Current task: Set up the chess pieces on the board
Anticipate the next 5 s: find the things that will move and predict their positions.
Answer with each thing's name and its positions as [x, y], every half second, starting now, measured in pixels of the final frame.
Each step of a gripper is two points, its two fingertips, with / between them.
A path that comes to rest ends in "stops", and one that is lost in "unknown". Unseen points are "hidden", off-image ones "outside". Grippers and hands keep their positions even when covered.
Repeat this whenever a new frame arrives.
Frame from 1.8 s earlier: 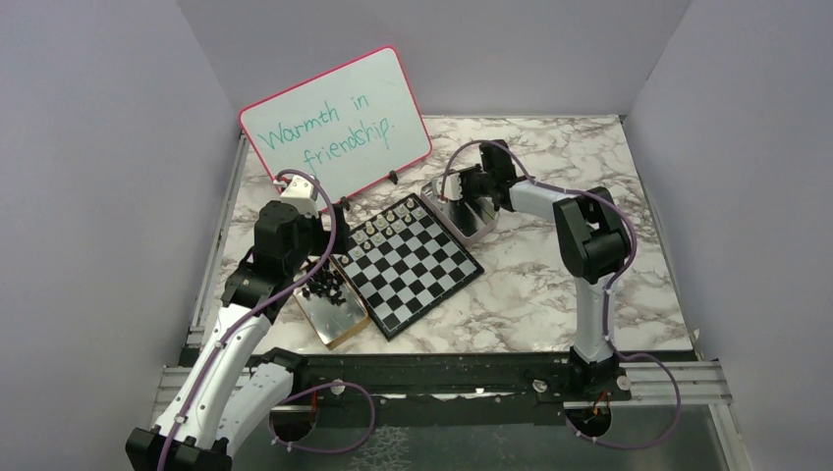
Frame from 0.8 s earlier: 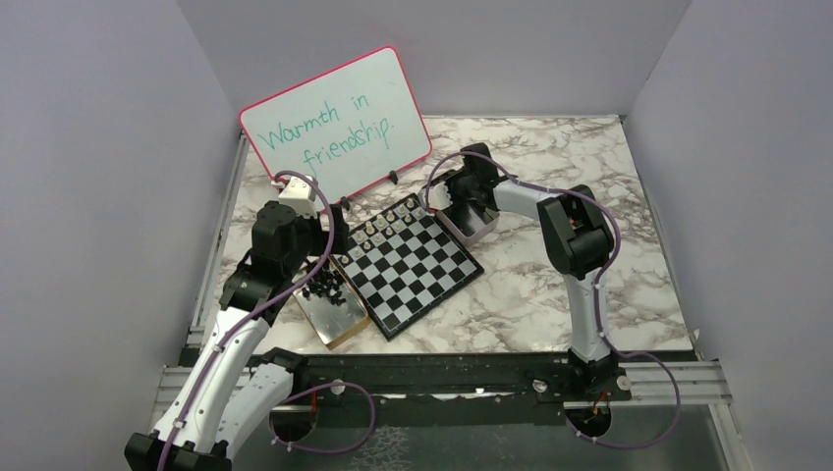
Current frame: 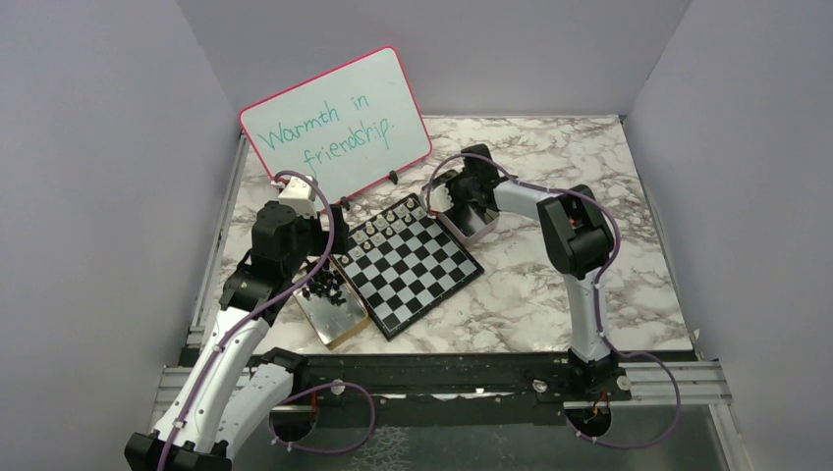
white chess piece: hidden hidden hidden hidden hidden [460, 203] [462, 199] [460, 180] [453, 204] [439, 218] [428, 228]
robot's left gripper: [307, 222]/[347, 225] [307, 222]/[347, 225] [307, 222]/[347, 225] [307, 222]/[347, 225] [307, 222]/[347, 225] [307, 222]/[347, 225] [307, 222]/[347, 225] [340, 223]/[373, 226] [378, 213]/[395, 211] [404, 210]/[416, 210] [415, 219]/[425, 220]
robot's right gripper: [448, 188]/[447, 184] [450, 197]/[449, 193] [456, 192]/[456, 188] [456, 193]/[454, 183] [458, 205]/[455, 195] [457, 201]/[456, 195] [463, 202]/[462, 197] [461, 181]/[461, 176] [450, 210]/[451, 204] [429, 232]/[430, 225] [428, 229]/[429, 223]

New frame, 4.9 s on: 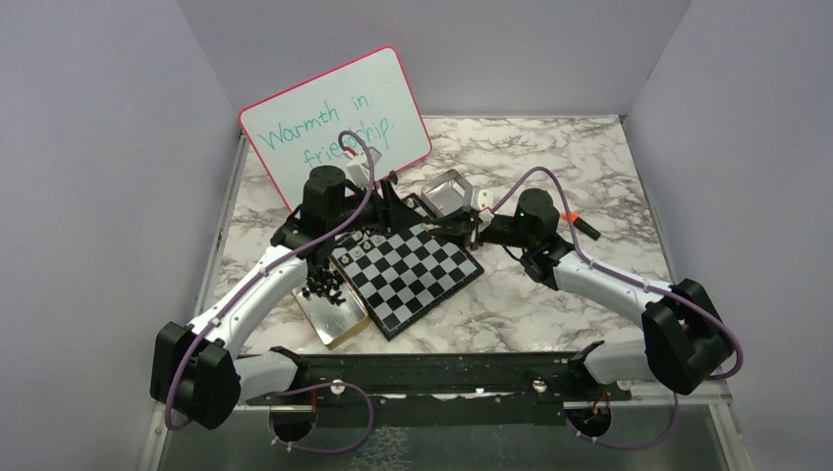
robot's left gripper: [413, 216]/[423, 217] [425, 220]/[429, 220] [424, 221]/[429, 221] [425, 223]/[427, 223] [416, 221]/[417, 222] [362, 210]/[365, 211] [334, 230]/[337, 230] [334, 242]/[337, 242] [334, 239]/[338, 239] [335, 243]/[338, 243] [332, 247]/[341, 247]
robot's right gripper: [428, 230]/[429, 223] [428, 230]/[429, 223] [429, 231]/[430, 224] [429, 231]/[430, 224] [428, 246]/[438, 206] [436, 222]/[461, 199] [442, 221]/[470, 203] stops

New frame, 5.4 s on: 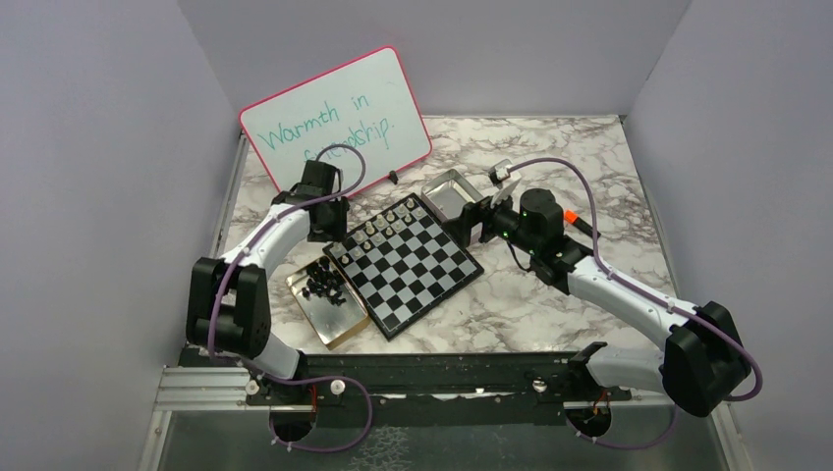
robot's left gripper: [328, 238]/[343, 238] [332, 206]/[353, 207] [339, 222]/[359, 224] [337, 218]/[358, 220] stops
robot's right gripper: [443, 223]/[471, 205] [446, 210]/[470, 201] [449, 193]/[464, 185] [443, 205]/[454, 194] [436, 207]/[445, 196] [446, 198]/[451, 194] [440, 197]/[451, 187] [441, 190]/[454, 176] [446, 198]/[456, 186] [449, 199]/[457, 190] [452, 196]/[454, 194]

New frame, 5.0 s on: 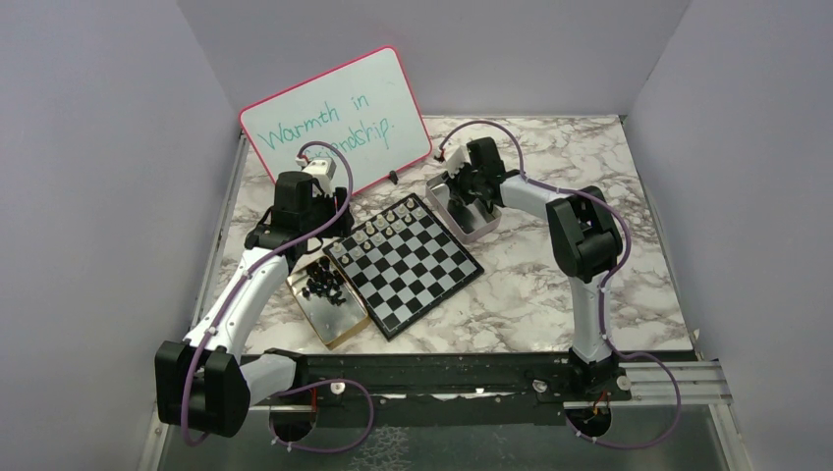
robot's left gripper: [331, 217]/[353, 219] [330, 217]/[352, 218] [330, 216]/[352, 218] [330, 216]/[352, 217] [330, 215]/[352, 217] [330, 215]/[352, 217] [333, 213]/[353, 214] [373, 176]/[388, 178] [410, 188]/[420, 191] [408, 191]/[416, 194] [410, 198]/[417, 200]
robot's right gripper: [452, 196]/[454, 194] [455, 191]/[455, 190] [456, 193]/[461, 188] [454, 191]/[461, 182] [449, 199]/[457, 190] [451, 203]/[455, 199] [454, 206]/[458, 203] [461, 192]/[465, 189] [474, 192]/[479, 190] stops

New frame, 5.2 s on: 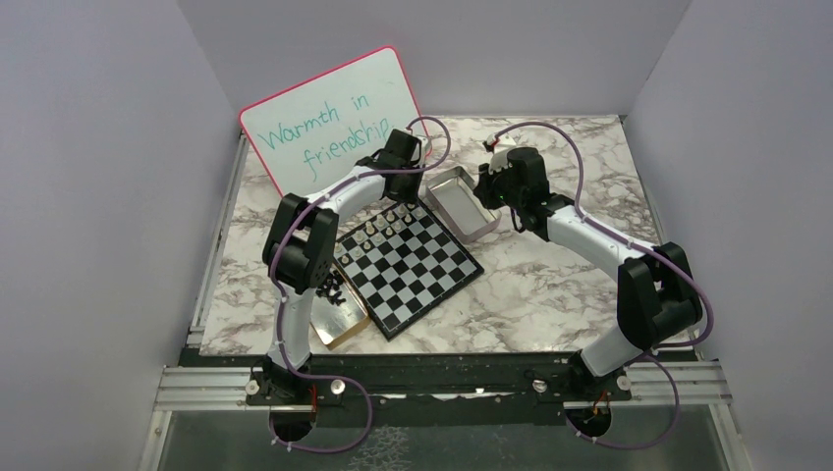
white chess piece: [410, 203] [410, 203] [410, 203] [410, 203] hidden hidden hidden [349, 242] stops
robot's left gripper: [411, 199]/[416, 200] [413, 195]/[414, 195] [410, 197]/[415, 198] [412, 201]/[414, 202] [408, 192]/[408, 192] [351, 210]/[352, 210] [347, 225]/[348, 225] [348, 238]/[349, 238] stops

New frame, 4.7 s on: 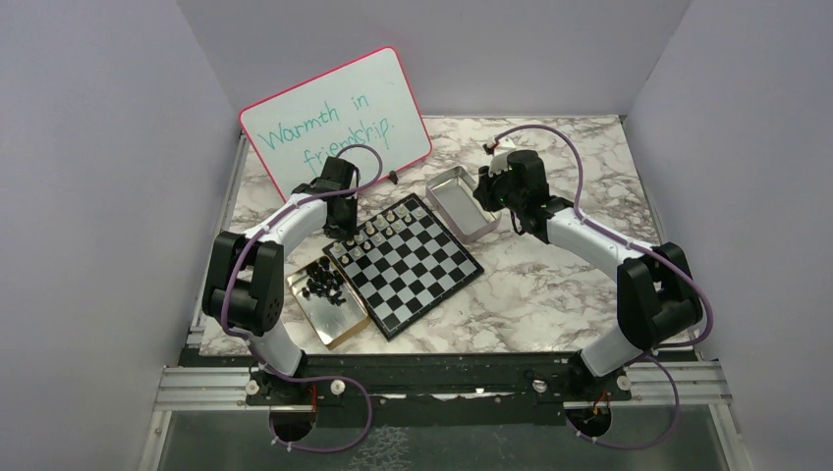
white chess piece: hidden hidden hidden hidden [438, 210] [430, 209] [431, 208] hidden hidden [411, 204] [411, 204]
robot's left gripper: [349, 238]/[350, 238] [348, 238]/[350, 238] [344, 241]/[352, 241] [358, 211]/[366, 211] [403, 189]/[412, 189] [422, 202]/[430, 202] [430, 205]/[431, 205] [421, 192]/[422, 192] [407, 182]/[409, 182] [407, 194]/[409, 195] [408, 199]/[409, 199]
robot's right gripper: [476, 192]/[481, 190] [476, 192]/[481, 190] [475, 193]/[480, 191] [464, 199]/[468, 196] [436, 212]/[438, 207] [429, 215]/[431, 208] [430, 211]/[433, 205] [439, 215]/[458, 191] [452, 227]/[481, 203] [459, 225]/[490, 203] [460, 225]/[490, 203]

